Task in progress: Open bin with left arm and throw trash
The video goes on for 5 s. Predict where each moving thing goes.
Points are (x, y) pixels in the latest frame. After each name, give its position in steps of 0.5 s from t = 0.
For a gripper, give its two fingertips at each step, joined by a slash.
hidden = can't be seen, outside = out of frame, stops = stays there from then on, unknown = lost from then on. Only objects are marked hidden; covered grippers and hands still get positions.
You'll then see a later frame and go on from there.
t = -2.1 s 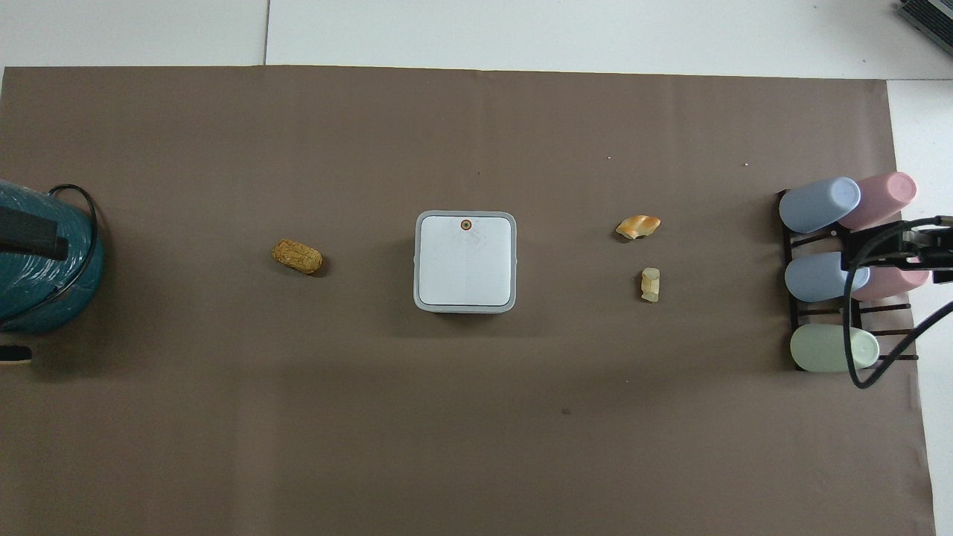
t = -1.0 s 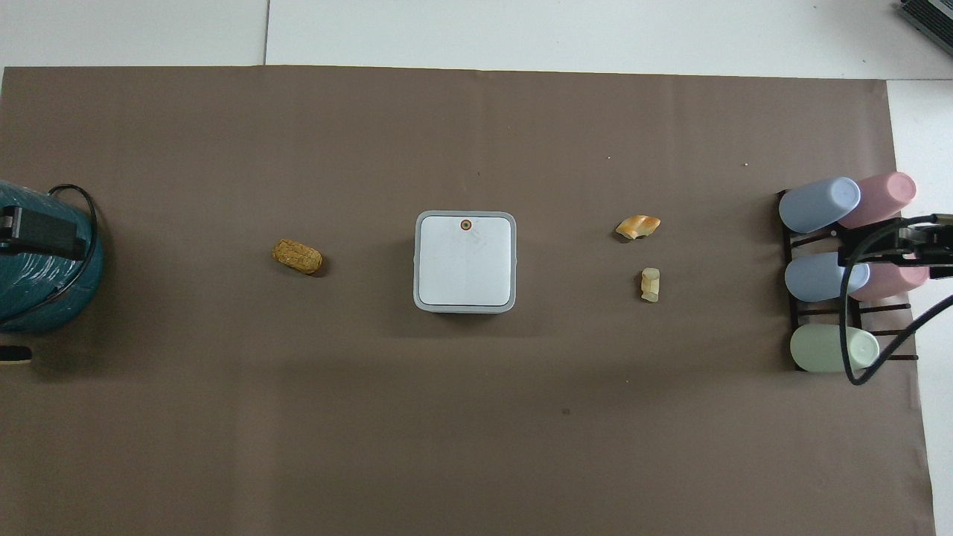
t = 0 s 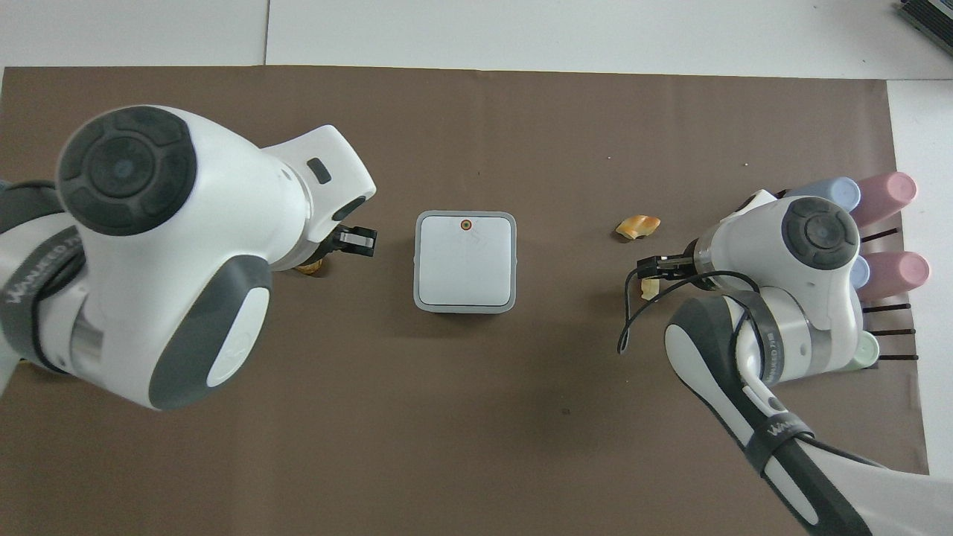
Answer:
white bin lid: (465, 261) (465, 261) (465, 261) (465, 261) (465, 261) (465, 265) (465, 280) (465, 292) stops
small pale bread piece: (649, 284) (649, 284) (649, 284) (649, 284) hidden (708, 269) (660, 254) (564, 240) (477, 246) (451, 267) (444, 277)
left gripper: (337, 250)/(337, 244) (416, 241)/(416, 235) (464, 234)/(464, 228) (466, 231)/(466, 225) (464, 235)/(464, 229) (453, 254)/(453, 248) (423, 274)/(424, 268) (354, 279)/(356, 271) (279, 260)/(279, 237) (285, 269)/(288, 231) (295, 273)/(299, 239)
right gripper: (661, 292)/(661, 262) (652, 298)/(652, 266) (651, 297)/(652, 270) (660, 288)/(662, 266) (692, 272)/(692, 251) (710, 278)/(710, 259) (662, 263)/(662, 244) (566, 249)/(566, 229) (477, 255)/(478, 236) (461, 253)/(465, 226) (521, 241)/(525, 210)

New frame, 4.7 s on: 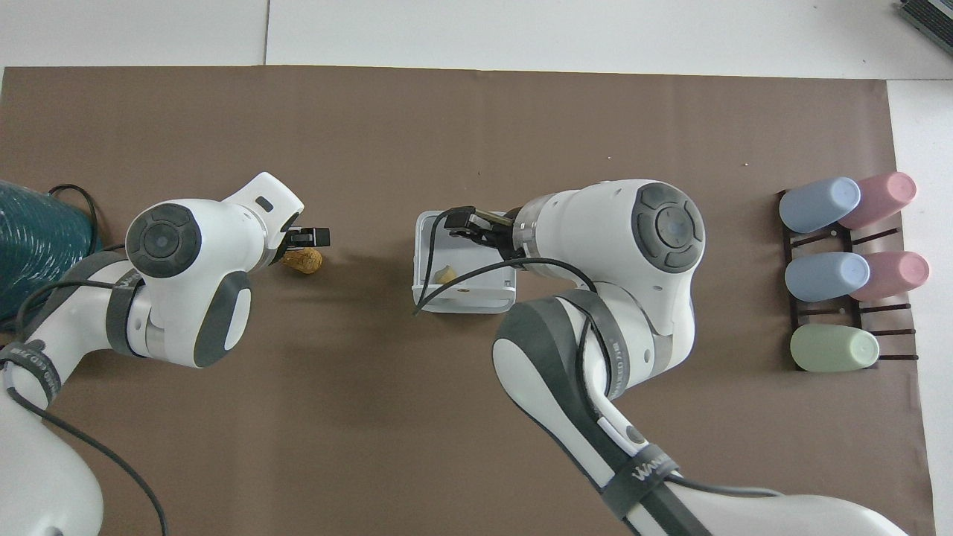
brown bread piece: (298, 256) (299, 257) (299, 258) (342, 232) (440, 252) (466, 266) (483, 263) (491, 262) stops
golden croissant piece: hidden hidden (637, 226) hidden hidden hidden (596, 192) (531, 201) (450, 219) (446, 242) (463, 254)
left gripper: (293, 275)/(298, 235) (296, 272)/(300, 240) (298, 270)/(302, 244) (343, 244)/(344, 219) (440, 264)/(441, 239) (454, 275)/(454, 235) (385, 272)/(385, 233) (248, 264)/(248, 228) (105, 252)/(105, 218) (69, 242)/(69, 210) (67, 246)/(67, 213)
right gripper: (460, 249)/(465, 217) (555, 237)/(558, 206) (627, 230)/(628, 200) (633, 241)/(637, 210) (636, 238)/(639, 215) (639, 227)/(642, 206) (605, 212)/(611, 192) (524, 213)/(533, 193) (442, 228)/(453, 209) (446, 251)/(438, 220) (503, 187)/(498, 165)

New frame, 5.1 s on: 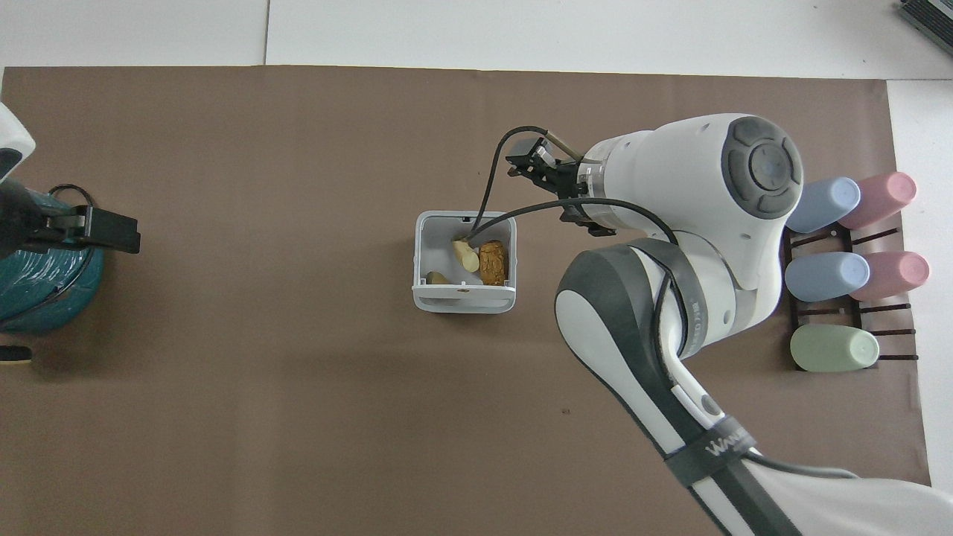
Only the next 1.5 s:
left gripper: (67, 247)/(67, 214) (50, 246)/(50, 213) (33, 244)/(33, 212) (30, 244)/(30, 211)
right gripper: (512, 174)/(509, 155) (609, 167)/(609, 144) (735, 172)/(735, 148) (892, 235)/(892, 210)

